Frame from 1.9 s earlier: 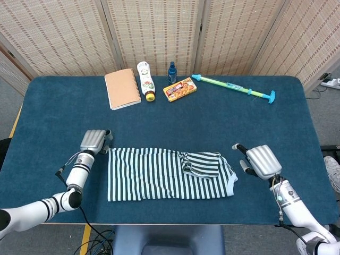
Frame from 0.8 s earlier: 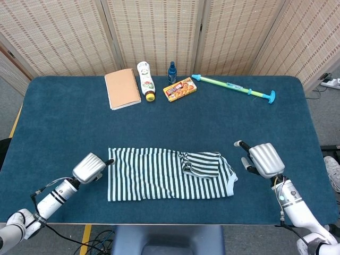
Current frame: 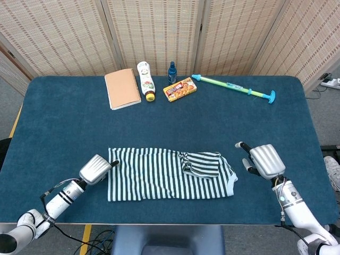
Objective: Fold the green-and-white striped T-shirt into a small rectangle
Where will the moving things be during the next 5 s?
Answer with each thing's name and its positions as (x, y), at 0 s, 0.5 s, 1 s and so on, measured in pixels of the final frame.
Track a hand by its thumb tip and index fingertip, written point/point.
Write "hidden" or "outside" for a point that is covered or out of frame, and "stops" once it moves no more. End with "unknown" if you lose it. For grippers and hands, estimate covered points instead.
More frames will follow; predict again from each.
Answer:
green-and-white striped T-shirt: (169, 174) (169, 174) (169, 174) (170, 174) (171, 174) (170, 173) (152, 172) (142, 172) (142, 170) (153, 171) (159, 172)
left robot hand: (105, 176)/(118, 164) (108, 175)/(122, 164) (110, 175)/(121, 166) (115, 173)/(122, 167) (119, 171)/(125, 168) (112, 168)/(117, 164) (89, 164)/(94, 160) (86, 163)/(91, 157) (103, 162)/(108, 155) (136, 162)/(141, 155) (159, 169)/(163, 163)
right robot hand: (244, 160)/(236, 146) (245, 159)/(238, 145) (245, 159)/(238, 145) (246, 159)/(239, 145) (247, 159)/(239, 145) (246, 159)/(239, 145) (243, 159)/(235, 145) (243, 159)/(235, 144) (247, 159)/(240, 144) (252, 158)/(245, 143) (256, 158)/(249, 142)

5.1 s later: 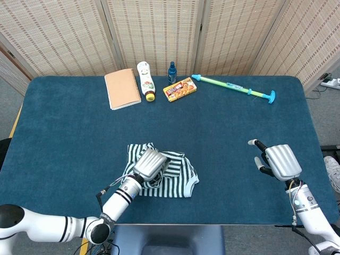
left robot hand: (163, 171)/(167, 165) (175, 172)/(179, 166) (183, 176)/(188, 169) (191, 176)/(196, 168) (191, 174)/(199, 157) (184, 167)/(194, 140) (172, 162)/(181, 135) (167, 164)/(176, 137) (173, 157)/(182, 129) (175, 156)/(183, 124) (152, 152)/(159, 119)
right robot hand: (256, 158)/(249, 142) (259, 157)/(252, 142) (261, 158)/(254, 142) (263, 158)/(256, 142) (263, 158)/(257, 142) (263, 157)/(256, 142) (262, 158)/(256, 142) (262, 158)/(256, 142) (264, 158)/(258, 142) (267, 157)/(260, 141) (268, 157)/(262, 141)

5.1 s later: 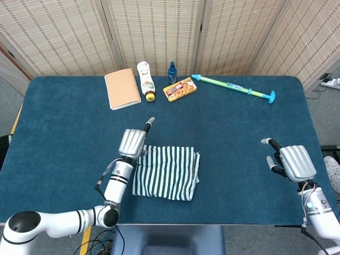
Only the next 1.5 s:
left robot hand: (146, 151)/(153, 118) (105, 159)/(108, 125) (65, 168)/(61, 133) (47, 185)/(40, 149)
right robot hand: (268, 157)/(262, 141) (274, 157)/(268, 143) (277, 165)/(270, 141) (290, 175)/(285, 150)

